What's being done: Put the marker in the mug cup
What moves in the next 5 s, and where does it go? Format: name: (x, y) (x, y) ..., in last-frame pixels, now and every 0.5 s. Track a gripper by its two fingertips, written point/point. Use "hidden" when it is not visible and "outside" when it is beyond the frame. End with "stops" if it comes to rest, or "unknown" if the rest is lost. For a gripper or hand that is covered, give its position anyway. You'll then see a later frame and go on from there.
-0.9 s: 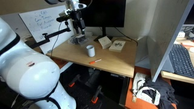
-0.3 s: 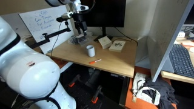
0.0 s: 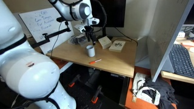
orange and white marker: (95, 61) (95, 61) (95, 61) (95, 61) (95, 60) (97, 57) (98, 54) (98, 51) (97, 47) (97, 44) hidden
gripper: (94, 45)/(90, 41) (100, 54)/(97, 50) (99, 59)/(97, 54) (100, 60)/(97, 56) (100, 61)/(99, 59) (101, 59)/(100, 58) (103, 52)/(102, 52) (100, 45)/(99, 44) (98, 39)/(97, 39) (97, 38)/(96, 38) (96, 33)/(95, 33)

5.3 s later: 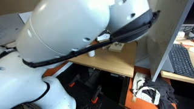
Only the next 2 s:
gripper: (94, 35)/(93, 35) (90, 36)/(89, 37) (89, 37)/(89, 38) (91, 37)/(88, 39) (92, 37)/(87, 40)

